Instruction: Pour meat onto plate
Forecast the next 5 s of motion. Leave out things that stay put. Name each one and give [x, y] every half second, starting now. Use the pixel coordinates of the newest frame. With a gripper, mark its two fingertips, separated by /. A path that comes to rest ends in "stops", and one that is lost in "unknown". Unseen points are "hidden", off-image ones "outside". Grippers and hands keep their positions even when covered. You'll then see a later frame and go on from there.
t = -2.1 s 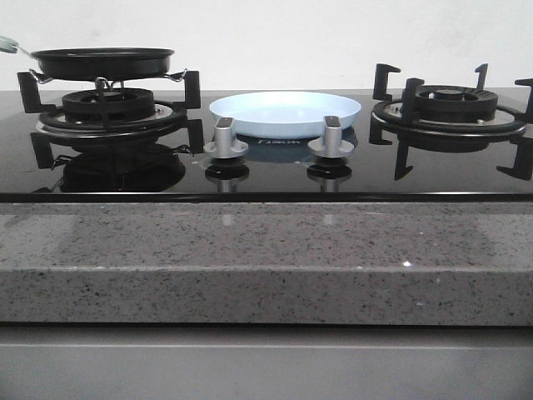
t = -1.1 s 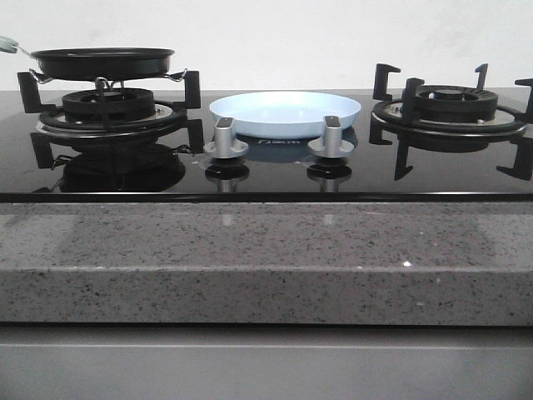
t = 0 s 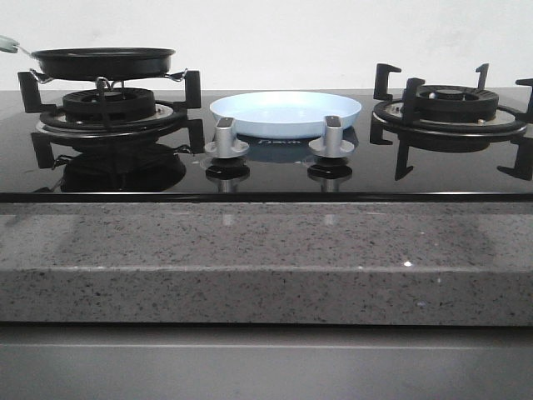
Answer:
light blue plate: [285, 113] [285, 113] [285, 113] [285, 113] [285, 113] [285, 113] [285, 113] [284, 102] [283, 74] [282, 47] [289, 49]
robot's right gripper: outside outside outside outside outside [392, 13]/[433, 16] [358, 74]/[385, 72] [351, 108]/[373, 106] [354, 106]/[357, 106] [366, 46]/[368, 46] [388, 16]/[390, 17]

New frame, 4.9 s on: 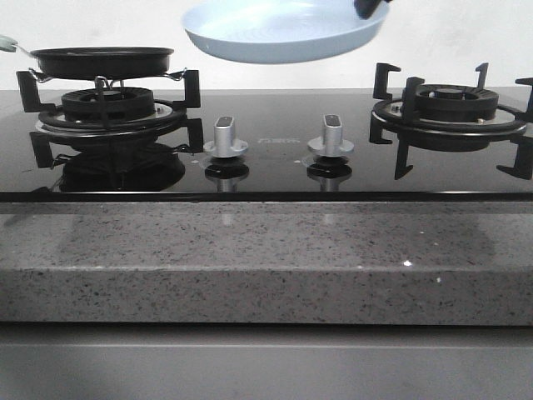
light blue plate: [285, 28] [300, 119] [284, 127] stops
black frying pan: [102, 63] [102, 63] [102, 63] [102, 63] [102, 63] [102, 63] [102, 63] [102, 63] [102, 63] [103, 62] [104, 42]
robot's right gripper: [376, 3]/[379, 4] [390, 90]/[393, 91] [379, 99]/[381, 99] stops

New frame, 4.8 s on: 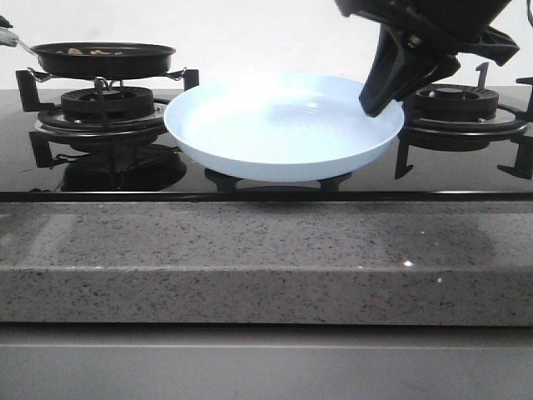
black frying pan: [103, 61] [105, 16] [162, 7] [207, 9] [228, 7] [225, 8] [180, 10] [145, 8] [120, 28] [110, 50] [110, 57]
brown meat pieces: [93, 54] hidden [207, 13] [219, 27] [241, 52] [260, 81] [276, 118] [285, 141] stops

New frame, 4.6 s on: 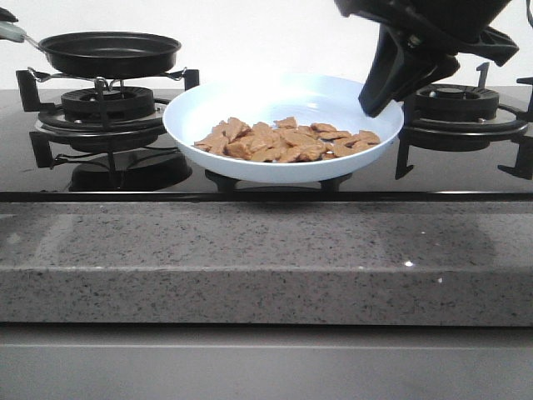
light blue plate: [284, 127] [284, 127] [284, 127] [284, 127] [284, 127] [284, 127] [284, 127] [283, 119] [281, 108] [279, 111] [277, 113]
brown meat pieces: [285, 141] [285, 141] [285, 141] [285, 141] [285, 141] [285, 141] [285, 141] [284, 132] [281, 119] [278, 120] [275, 120]
robot's right gripper: [379, 99]/[381, 99] [379, 99]/[381, 99] [379, 99]/[381, 99] [379, 99]/[381, 99] [379, 99]/[381, 99] [379, 99]/[381, 99] [379, 99]/[381, 99] [378, 97]/[380, 98] [375, 71]/[377, 72] [355, 78]/[357, 78] [347, 101]/[349, 102]

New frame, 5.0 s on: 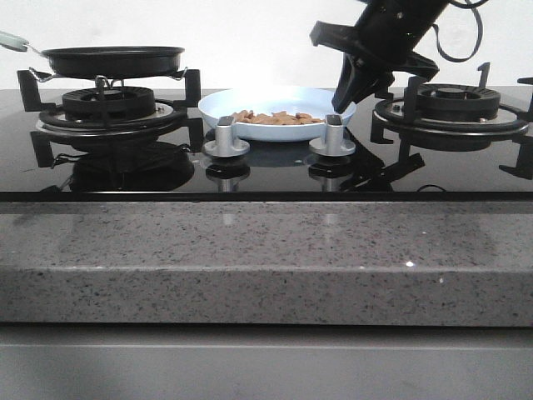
robot's right gripper: [347, 102]/[349, 102] [341, 64]/[365, 70] outside outside outside outside outside outside stops

